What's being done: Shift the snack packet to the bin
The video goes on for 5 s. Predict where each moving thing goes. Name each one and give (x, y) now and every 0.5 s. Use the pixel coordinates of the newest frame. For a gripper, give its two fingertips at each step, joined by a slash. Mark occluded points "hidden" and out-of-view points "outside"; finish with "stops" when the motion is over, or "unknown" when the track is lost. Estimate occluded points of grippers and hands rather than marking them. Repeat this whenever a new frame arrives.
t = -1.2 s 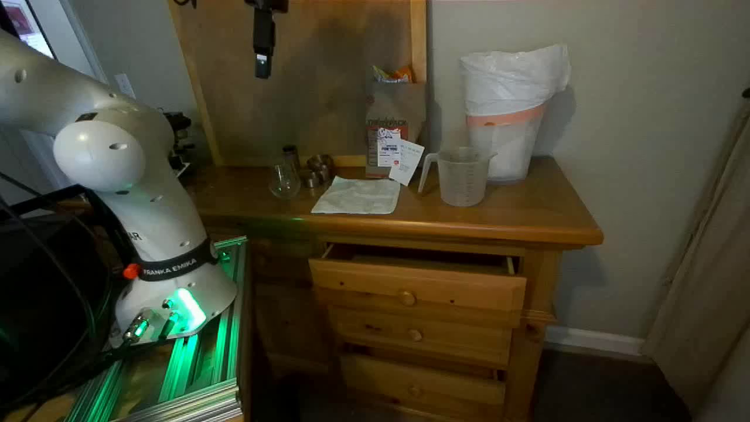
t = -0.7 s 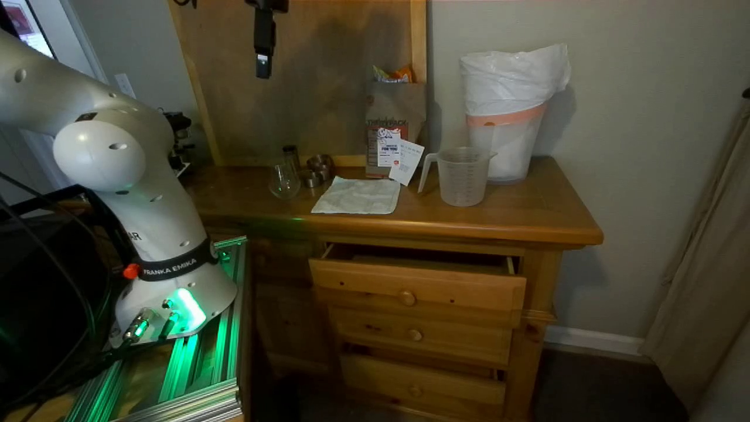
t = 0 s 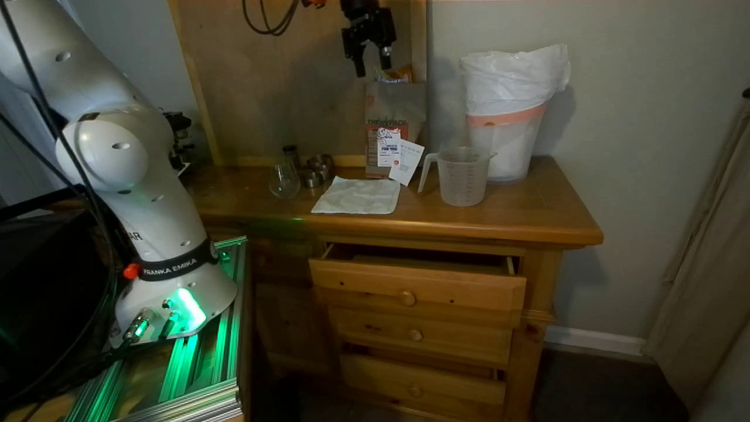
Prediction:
orange and silver snack packet: (394, 82) (394, 82) (394, 82) (394, 82) (394, 83) (394, 84) (395, 84) (406, 56) (436, 14) (475, 2) hidden
gripper: (387, 68)/(364, 77) (430, 58)/(402, 69) (428, 51)/(401, 58) (415, 67)/(389, 67) (414, 72)/(388, 70) (408, 78)/(396, 77) (405, 74)/(405, 74) (407, 40)/(407, 40) outside outside outside

